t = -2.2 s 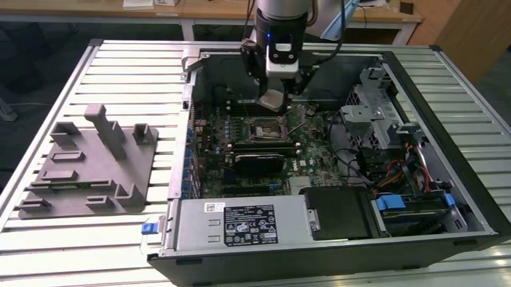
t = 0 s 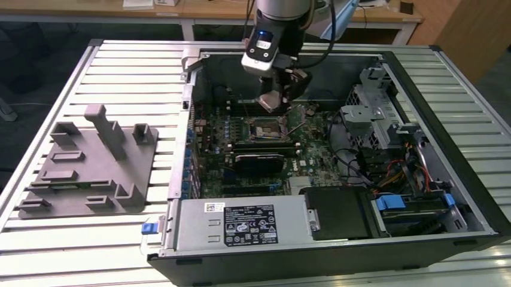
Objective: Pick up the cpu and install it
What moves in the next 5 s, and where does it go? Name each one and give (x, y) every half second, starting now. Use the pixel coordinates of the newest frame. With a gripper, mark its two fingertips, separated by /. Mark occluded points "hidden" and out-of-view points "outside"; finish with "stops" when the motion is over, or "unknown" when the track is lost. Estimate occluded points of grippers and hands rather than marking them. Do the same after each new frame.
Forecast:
square silver CPU: (271, 100) (271, 101) (271, 101) (271, 102) (271, 102) (271, 104) (271, 106) (271, 108) (271, 110) stops
gripper: (282, 111)/(268, 98) (281, 112)/(269, 98) (280, 112)/(270, 98) (279, 113)/(270, 99) (278, 114)/(271, 99) (277, 115)/(272, 100) (276, 116)/(272, 101) (276, 119)/(272, 104) (275, 123)/(271, 107) (275, 125)/(271, 110) (274, 128)/(270, 112)

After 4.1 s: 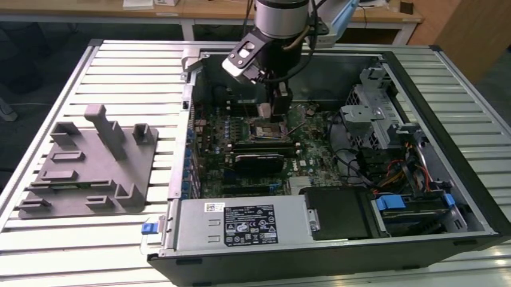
square silver CPU: (271, 110) (271, 112) (270, 114) (269, 116) (269, 117) (269, 119) (269, 121) (269, 122) stops
gripper: (275, 123)/(271, 108) (275, 126)/(271, 111) (274, 128)/(270, 113) (274, 128)/(270, 114) (273, 129)/(269, 114) (273, 131)/(269, 117) (273, 133)/(269, 119) (273, 135)/(270, 120) stops

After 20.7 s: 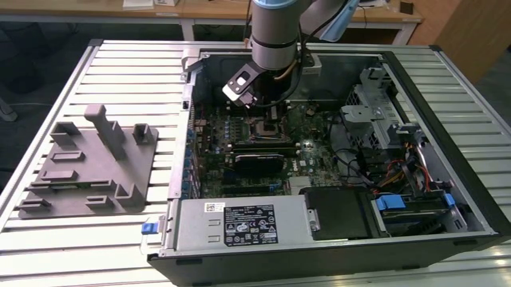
gripper: (268, 131)/(268, 131) (269, 130)/(269, 130) (269, 128)/(269, 128) (269, 124)/(269, 124) (270, 120)/(270, 120) (270, 118)/(270, 117) (270, 118)/(270, 117) (270, 117)/(270, 117) (270, 116)/(270, 116) stops

